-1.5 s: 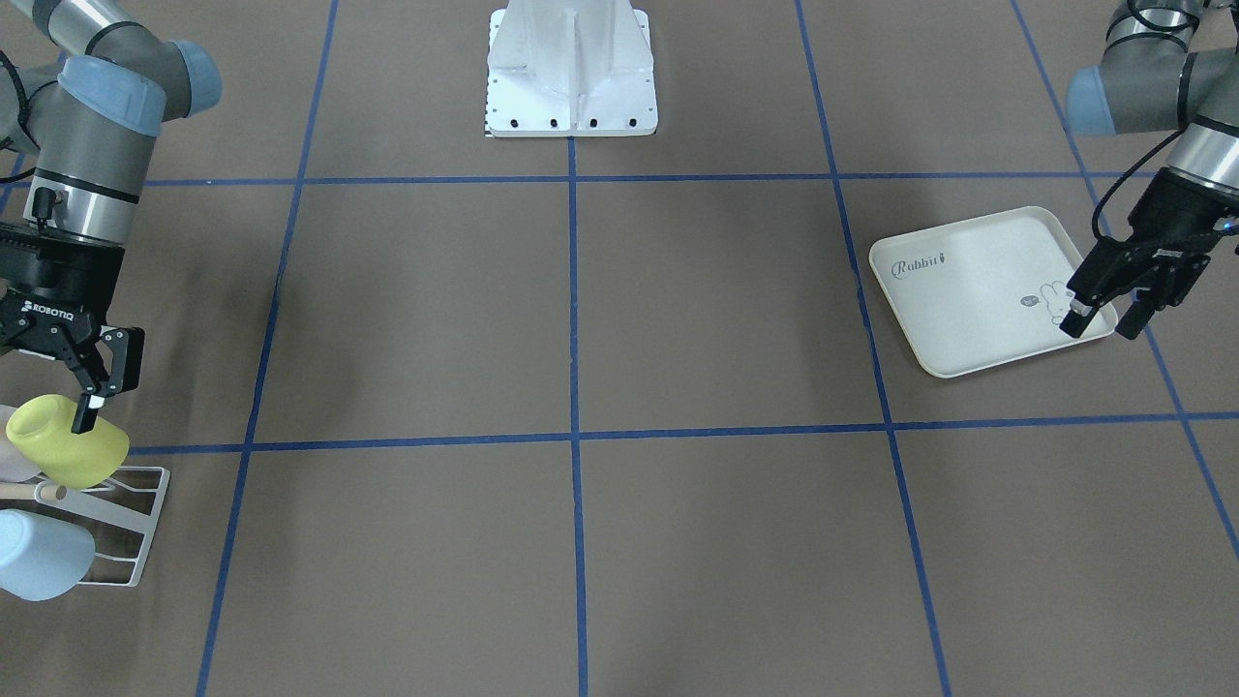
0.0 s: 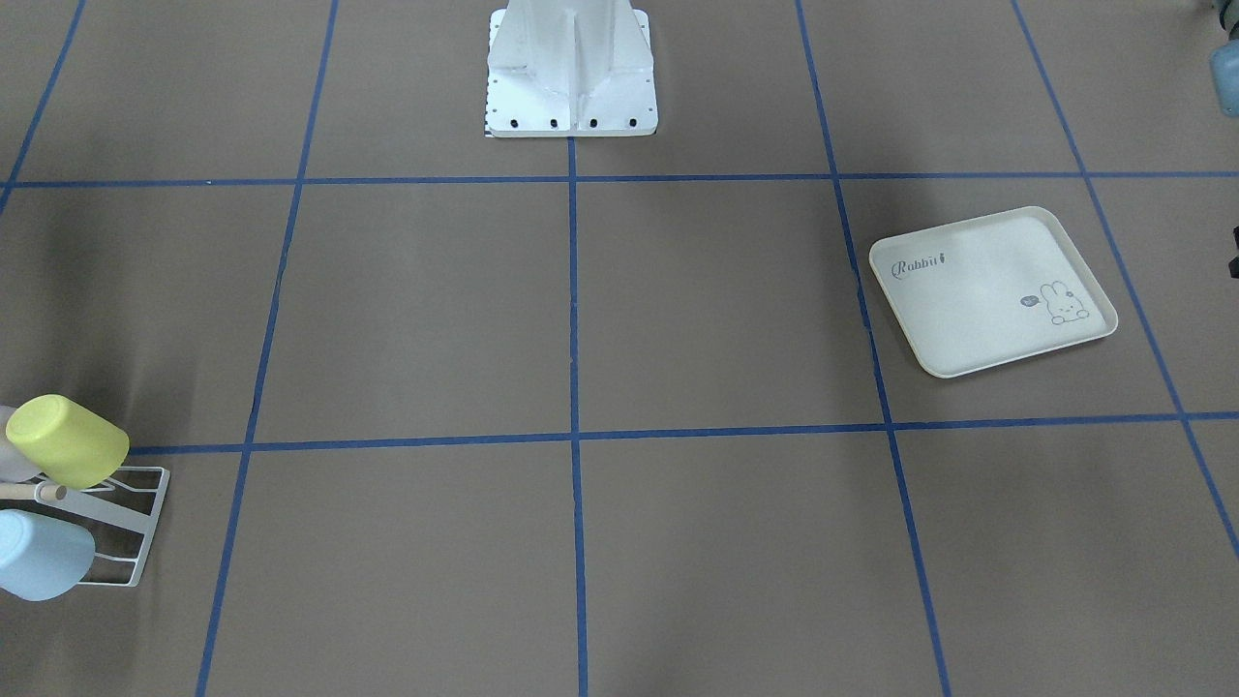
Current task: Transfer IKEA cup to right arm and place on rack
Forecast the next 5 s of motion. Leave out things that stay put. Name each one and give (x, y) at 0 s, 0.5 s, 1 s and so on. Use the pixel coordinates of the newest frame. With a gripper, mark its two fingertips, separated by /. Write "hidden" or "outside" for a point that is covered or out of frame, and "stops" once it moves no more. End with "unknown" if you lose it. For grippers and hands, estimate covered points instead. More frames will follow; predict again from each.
robot's left gripper: outside/(1233, 277) outside outside outside outside stops

